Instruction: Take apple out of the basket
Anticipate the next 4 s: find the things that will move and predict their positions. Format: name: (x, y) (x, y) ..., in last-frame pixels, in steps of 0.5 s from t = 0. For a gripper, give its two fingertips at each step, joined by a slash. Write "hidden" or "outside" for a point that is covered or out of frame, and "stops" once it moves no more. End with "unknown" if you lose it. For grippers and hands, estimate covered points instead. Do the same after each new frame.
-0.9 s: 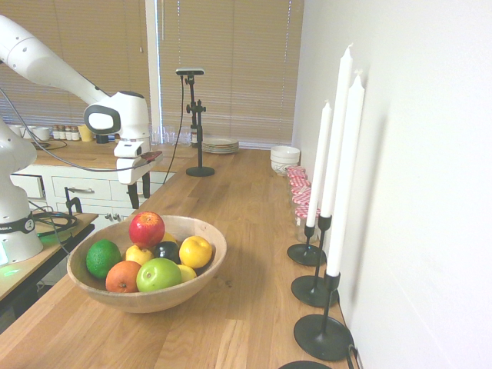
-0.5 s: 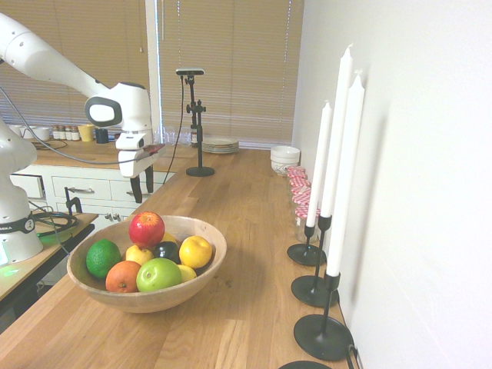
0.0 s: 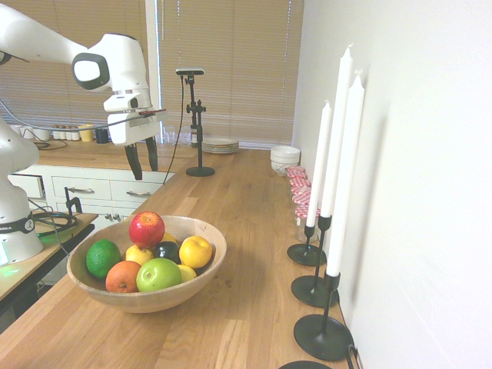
red apple: (147, 230) (147, 230) (145, 232) (144, 235) (145, 235) (171, 192) (202, 140) (211, 178) (205, 201)
robot gripper: (139, 180)/(155, 171) (129, 198)/(151, 186) (126, 232)/(150, 215) (127, 250)/(151, 229) (132, 252)/(154, 229) (163, 206)/(176, 189) (201, 149)/(204, 139) (208, 187)/(212, 176) (202, 211)/(208, 199)

